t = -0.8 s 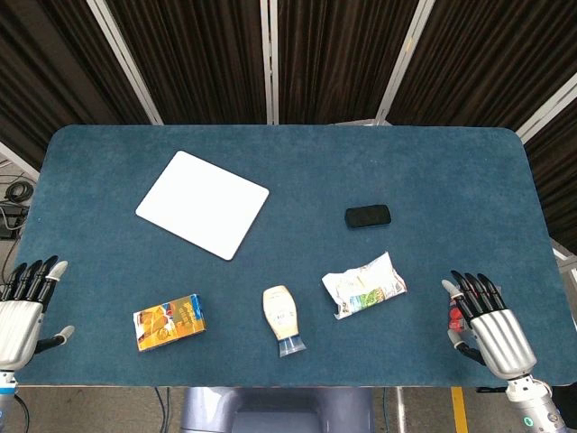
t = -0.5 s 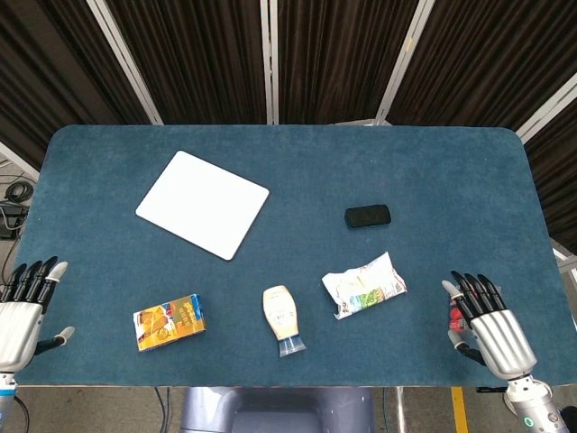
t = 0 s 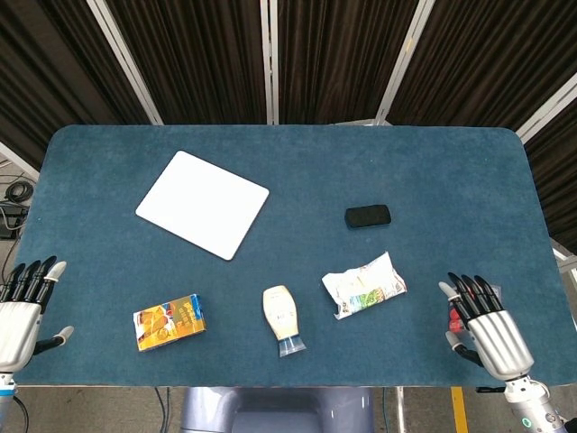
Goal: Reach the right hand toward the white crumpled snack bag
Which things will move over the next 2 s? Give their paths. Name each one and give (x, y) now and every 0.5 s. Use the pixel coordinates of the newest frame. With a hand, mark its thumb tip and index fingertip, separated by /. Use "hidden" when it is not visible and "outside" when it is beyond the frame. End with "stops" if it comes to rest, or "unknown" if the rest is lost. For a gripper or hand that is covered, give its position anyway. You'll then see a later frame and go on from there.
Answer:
right robot hand: (447, 333)/(440, 283) (416, 332)/(401, 283) (390, 329)/(371, 283) (380, 327)/(362, 284) (380, 328)/(362, 286)

